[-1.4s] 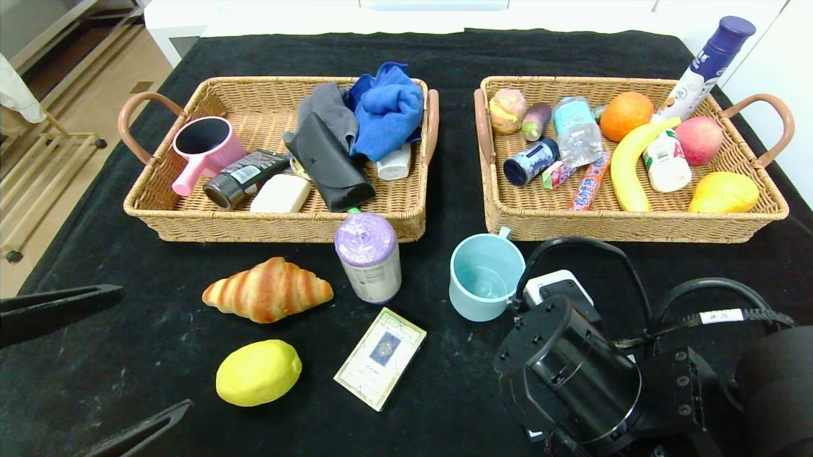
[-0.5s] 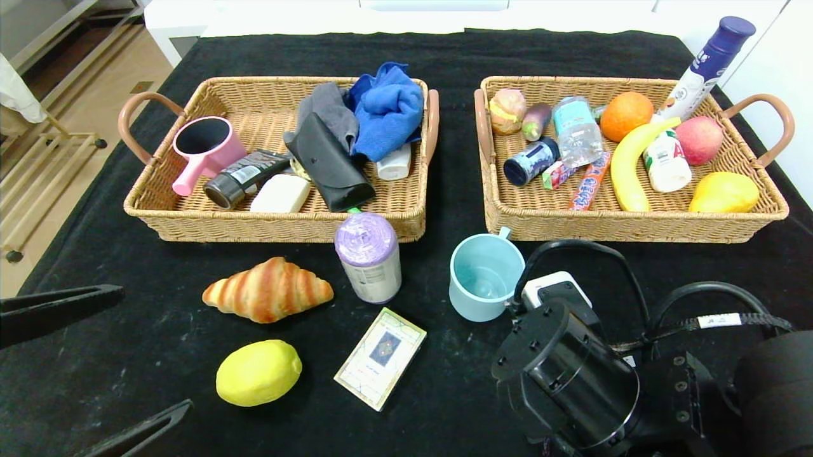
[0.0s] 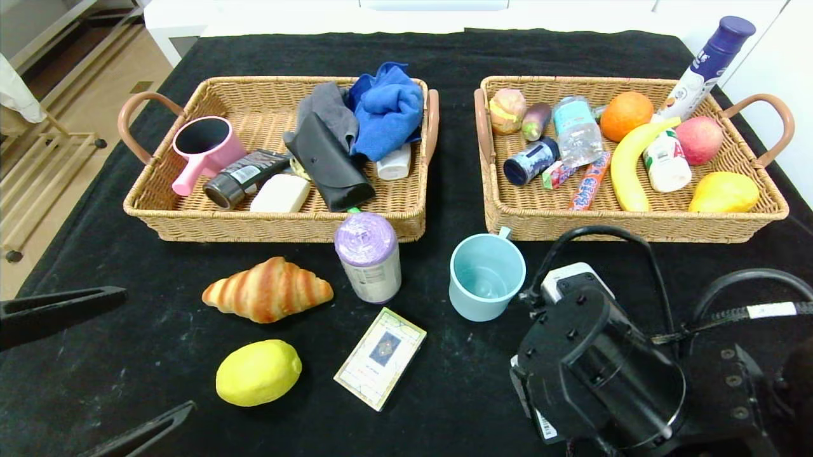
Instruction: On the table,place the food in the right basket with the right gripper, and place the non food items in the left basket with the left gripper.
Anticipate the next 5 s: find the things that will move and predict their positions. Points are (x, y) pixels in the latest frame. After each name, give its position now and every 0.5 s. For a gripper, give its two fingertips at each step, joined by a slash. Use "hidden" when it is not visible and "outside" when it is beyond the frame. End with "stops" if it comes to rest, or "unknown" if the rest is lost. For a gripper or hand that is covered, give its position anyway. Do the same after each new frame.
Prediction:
white snack packet: hidden hidden hidden (628, 211) (626, 173) (629, 167) (628, 182) (628, 197) stops
robot's left gripper: (124, 298)/(183, 410) (125, 299)/(184, 411) (125, 299)/(183, 411) (118, 296)/(178, 409) (113, 293)/(173, 408) (118, 297)/(177, 410) (116, 296)/(176, 410) (110, 294)/(171, 409) (117, 291)/(179, 399) (147, 300)/(208, 396) (156, 294)/(221, 378)
robot's right gripper: (523, 370)/(588, 351) (564, 327)/(633, 310) (594, 277)/(666, 261) (594, 216)/(665, 202) (592, 177)/(659, 167) (607, 166)/(672, 158) (607, 168)/(678, 160) (606, 164)/(685, 155) (596, 184)/(675, 166) (597, 277)/(653, 233) (619, 368)/(650, 286)

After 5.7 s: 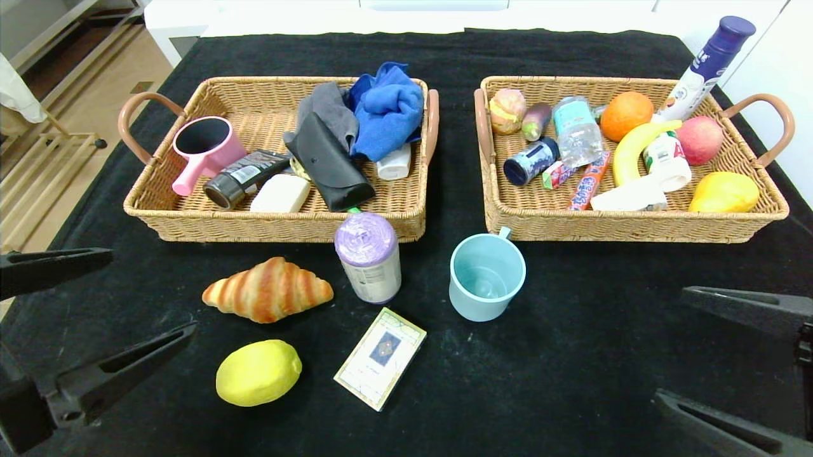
robot's left gripper: (111, 258)/(187, 329) (113, 250)/(189, 300) (133, 305)/(208, 330) (157, 300)/(229, 328) (232, 230)/(311, 248) (307, 225)/(385, 249) (324, 233)/(400, 255) (335, 245)/(408, 266) (340, 252)/(412, 274) (337, 252)/(408, 274) (351, 258)/(391, 271)
robot's right gripper: (663, 392)/(688, 295) (696, 386)/(718, 285) (699, 384)/(722, 283) (706, 380)/(729, 279) (708, 369)/(736, 273) (711, 368)/(740, 271) (704, 370)/(733, 274) (703, 373)/(732, 276) (702, 374)/(731, 277) (695, 381)/(724, 283) (690, 382)/(719, 285)

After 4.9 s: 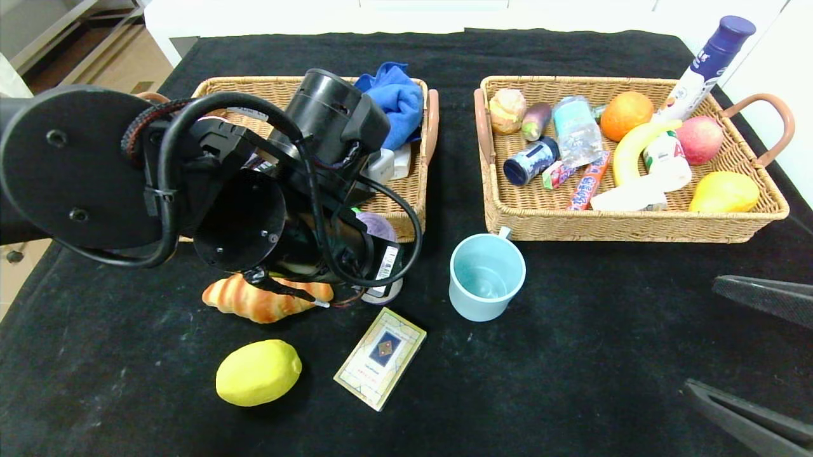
purple and white cylindrical roll: (370, 258) (366, 257) (363, 255) (341, 218) (326, 161) (320, 126) (314, 115) (279, 104) (252, 104) (250, 114) (266, 132)
robot's left gripper: (351, 258)/(391, 271) (352, 259)/(391, 272) (344, 255)/(384, 268) (315, 231)/(358, 243) (300, 177)/(345, 185) (314, 130)/(358, 139) (291, 123)/(334, 133) (256, 109)/(300, 115) (230, 108)/(273, 113) (220, 120)/(271, 125) (211, 117)/(281, 124)
robot's right gripper: (691, 382)/(719, 285) (691, 384)/(719, 286) (685, 393)/(714, 292) (677, 399)/(707, 300) (677, 397)/(707, 298) (682, 397)/(712, 296) (683, 397)/(713, 296) (681, 399)/(711, 298) (679, 399)/(710, 298) (675, 397)/(706, 298) (672, 395)/(704, 297)

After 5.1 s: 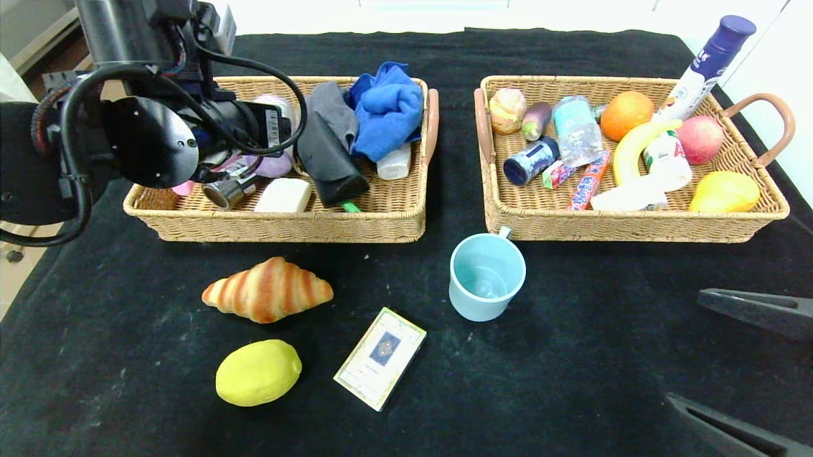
cream card box: (381, 358) (381, 358) (381, 358) (381, 358) (381, 358) (381, 358) (381, 358) (384, 360) (386, 362) (380, 359) (373, 334)
robot's left gripper: (212, 115)/(283, 122) (249, 141)/(327, 153) (297, 206)/(375, 220) (321, 268)/(398, 293) (339, 311)/(412, 350) (351, 335)/(421, 378) (352, 342)/(420, 384) (366, 352)/(406, 376) (366, 353)/(405, 377) (359, 349)/(400, 373) (343, 331)/(388, 352)
robot's right gripper: (672, 395)/(704, 298) (671, 397)/(703, 299) (666, 399)/(698, 301) (665, 392)/(699, 299) (664, 401)/(696, 303) (664, 402)/(697, 303) (664, 402)/(696, 303) (662, 406)/(694, 307) stops

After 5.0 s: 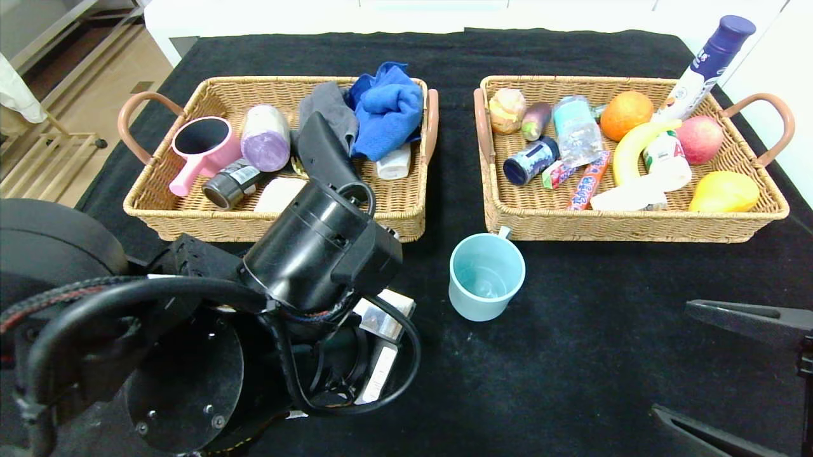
cream card box: (373, 334) (366, 266) (353, 202) (359, 154) (368, 141) (379, 159) (387, 176) (387, 176) (387, 176) hidden hidden
robot's left gripper: (343, 331)/(388, 352) (338, 268)/(386, 280) (326, 206)/(373, 210) (334, 151)/(379, 155) (344, 147)/(386, 152) (350, 153)/(391, 158) (341, 153)/(400, 161) (335, 162)/(404, 175) (361, 191)/(440, 216) (392, 213)/(472, 245) (406, 224)/(483, 257)
robot's right gripper: (659, 407)/(691, 308) (658, 406)/(691, 308) (660, 406)/(693, 307) (667, 404)/(700, 304) (671, 403)/(704, 303) (679, 405)/(711, 302) (681, 406)/(713, 302) (688, 414)/(721, 303) (689, 415)/(722, 304) (692, 402)/(727, 295) (692, 402)/(728, 295)

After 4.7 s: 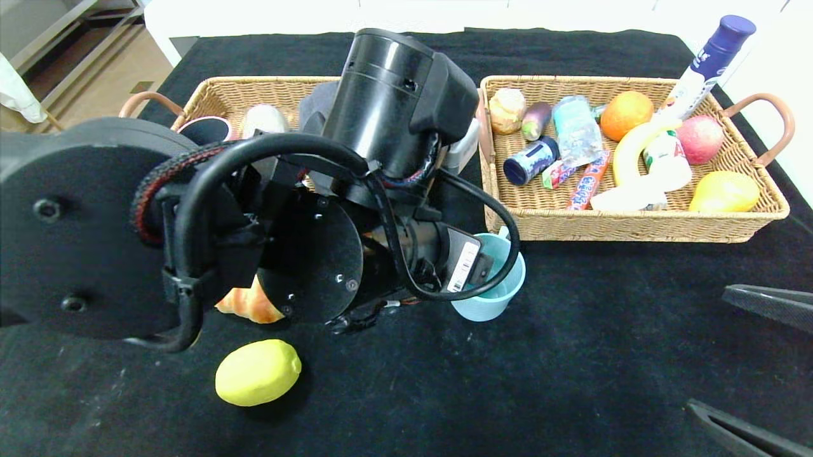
light blue cup: (486, 275) (486, 275) (486, 275) (486, 275) (485, 275) (473, 271) (473, 272) (464, 265) (429, 228) (394, 190) (345, 146)
robot's left gripper: (401, 220)/(479, 254) (410, 227)/(485, 261) (412, 234)/(485, 267) (412, 237)/(483, 269) (426, 243)/(466, 261) (441, 252)/(448, 255) (441, 253)/(448, 256) (438, 249)/(445, 252) (426, 229)/(434, 232) (372, 179)/(380, 181) (307, 139)/(315, 140)
robot's right gripper: (693, 401)/(728, 294) (692, 399)/(728, 293) (689, 390)/(727, 290) (688, 392)/(727, 291) (687, 394)/(725, 293) (687, 395)/(725, 294) (686, 399)/(723, 297) (685, 401)/(722, 298) (682, 403)/(718, 300) (678, 403)/(714, 302) (675, 404)/(712, 303)

